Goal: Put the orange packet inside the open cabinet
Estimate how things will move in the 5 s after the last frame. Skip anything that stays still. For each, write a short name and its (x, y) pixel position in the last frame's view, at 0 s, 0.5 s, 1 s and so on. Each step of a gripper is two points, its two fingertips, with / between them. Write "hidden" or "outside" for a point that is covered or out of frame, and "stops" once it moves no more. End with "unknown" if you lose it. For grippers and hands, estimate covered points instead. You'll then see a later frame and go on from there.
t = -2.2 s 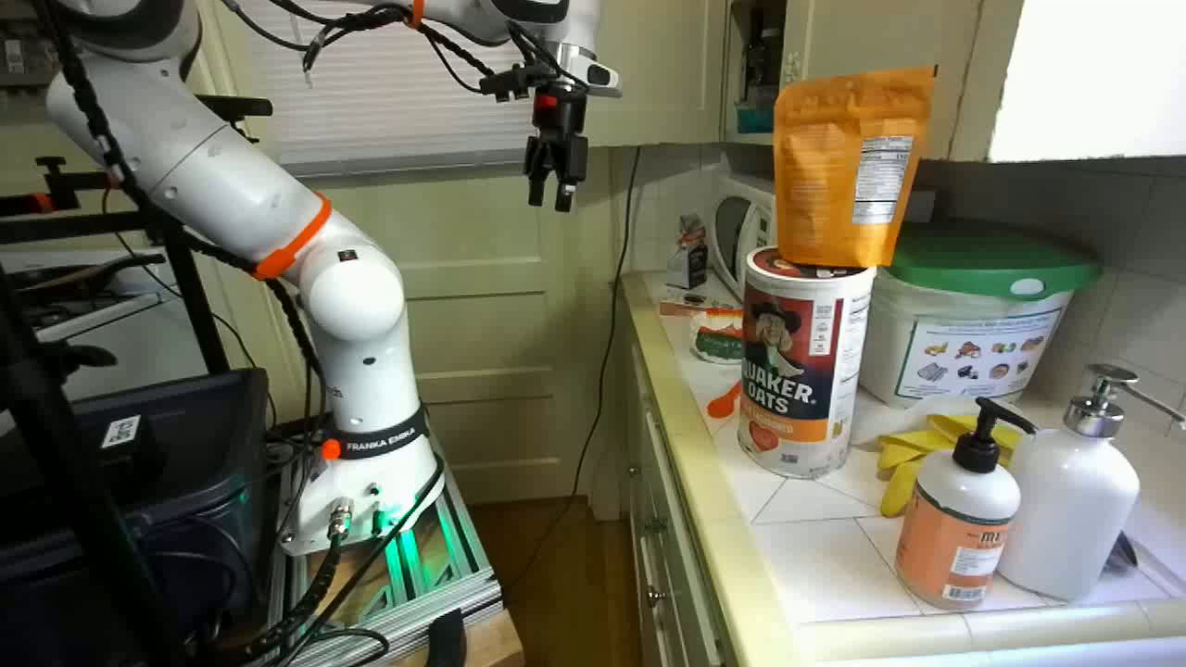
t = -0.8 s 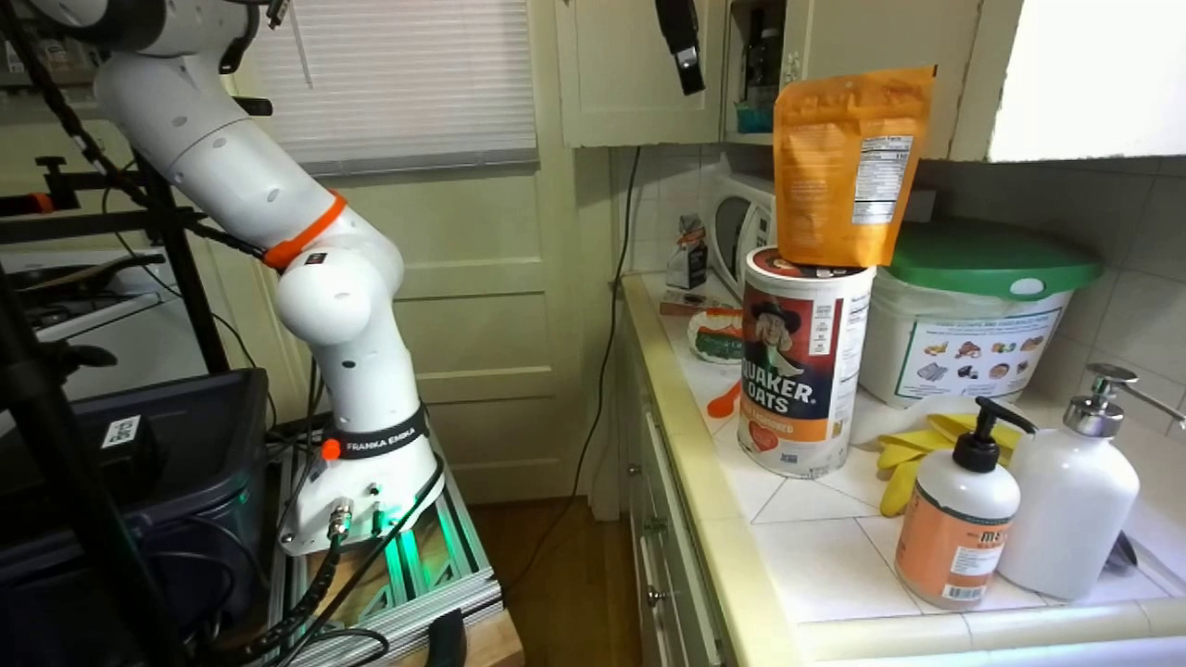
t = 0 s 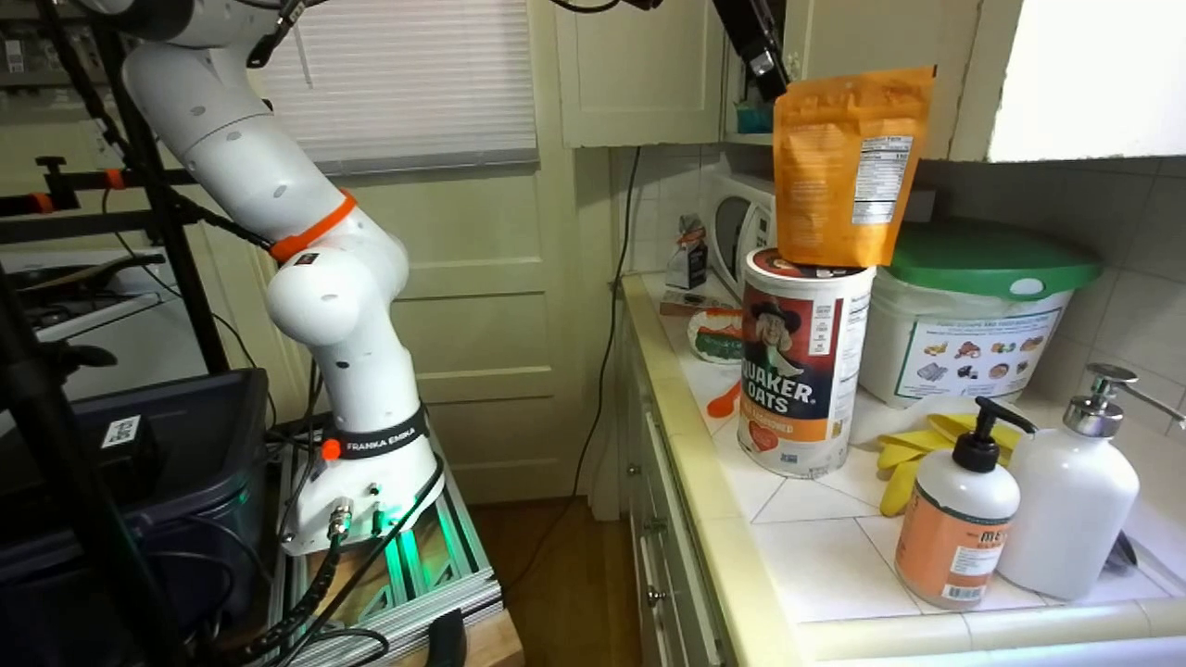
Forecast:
orange packet: (849, 169) (846, 165) (812, 106) (674, 85) (637, 34) (635, 23) (660, 3) hidden hidden hidden hidden
gripper: (779, 97)/(784, 98) (799, 111)/(799, 111) (760, 48)/(760, 48) (636, 37)/(636, 37) outside outside outside outside outside outside outside

